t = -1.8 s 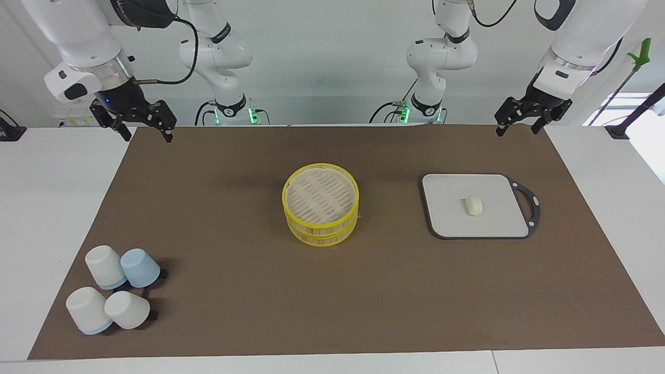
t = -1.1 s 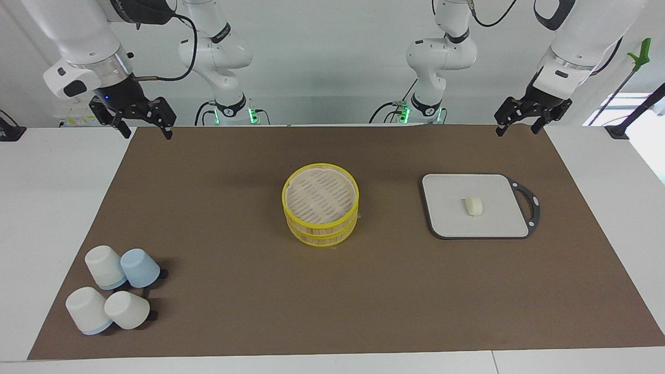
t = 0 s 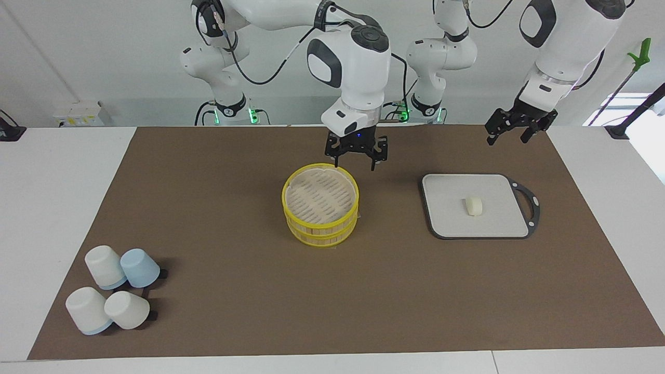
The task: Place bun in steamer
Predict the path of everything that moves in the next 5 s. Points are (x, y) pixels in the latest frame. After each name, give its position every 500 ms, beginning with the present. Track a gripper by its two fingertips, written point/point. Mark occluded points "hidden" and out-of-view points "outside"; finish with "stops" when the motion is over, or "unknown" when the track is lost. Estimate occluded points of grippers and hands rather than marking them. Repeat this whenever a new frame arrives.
yellow-rimmed bamboo steamer lid: (320, 198) (320, 198) (320, 198) (320, 198) (320, 198) (320, 197) (284, 195) (219, 195) (166, 196) (155, 193) (158, 191)
small white bun: (474, 206) (474, 206) (474, 206) (474, 206) (475, 207) (476, 208) (458, 201) (401, 195) (343, 199) (325, 205) (324, 208)
robot's left gripper: (493, 143)/(524, 140) (477, 162)/(506, 160) (463, 183)/(490, 183) (463, 202)/(489, 201) (465, 208)/(486, 207) (471, 209)/(479, 208) (467, 203)/(476, 202) (393, 195)/(402, 193) (332, 196)/(341, 195) (320, 211)/(328, 209) (313, 212)/(336, 208)
robot's right gripper: (335, 166)/(368, 169) (344, 192)/(374, 194) (344, 186)/(368, 188) (347, 189)/(363, 190) (349, 192)/(363, 193) (354, 195)/(357, 195) (340, 188)/(343, 188) (261, 187)/(264, 187) (195, 189)/(198, 189) (200, 181)/(203, 181) (200, 182)/(204, 181)

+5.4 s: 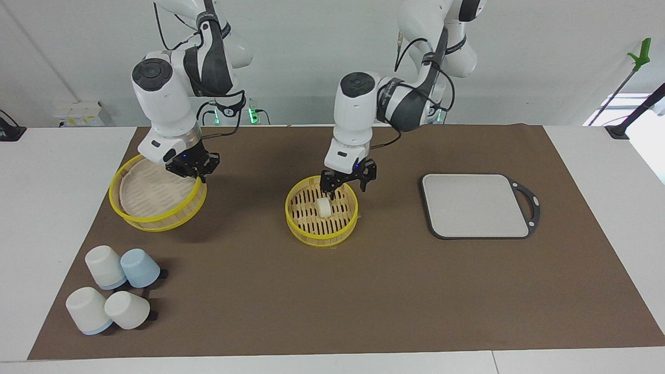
yellow-rimmed bamboo steamer lid: (158, 191) (214, 183) (271, 182) (317, 196) stops
robot's left gripper: (334, 199)/(362, 191) (431, 185)/(460, 175) (490, 165)/(521, 160) (495, 152)/(527, 148) stops
robot's right gripper: (200, 182)/(204, 181) (223, 180)/(226, 180) (322, 178)/(325, 178) (354, 196)/(356, 196) (352, 203)/(355, 204) (355, 200)/(358, 200) (357, 200)/(360, 200) (356, 200)/(359, 200) (354, 200)/(358, 200) (336, 201)/(363, 202) (249, 200)/(284, 203)

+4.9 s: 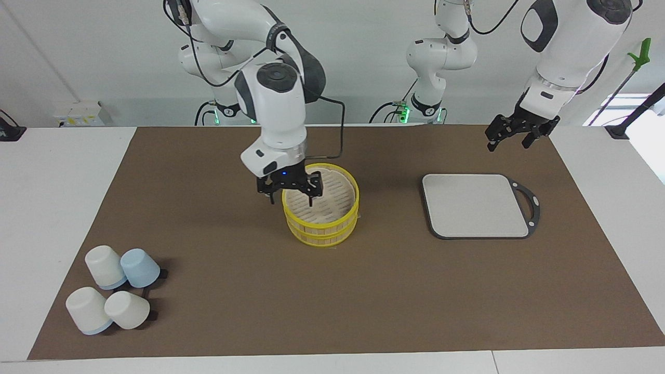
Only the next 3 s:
robot's right gripper: (274, 202)/(308, 205) (203, 170)/(240, 174) (166, 140)/(204, 144) (150, 142)/(188, 147) (153, 127)/(192, 130) (127, 132)/(164, 135) (125, 134)/(162, 137)

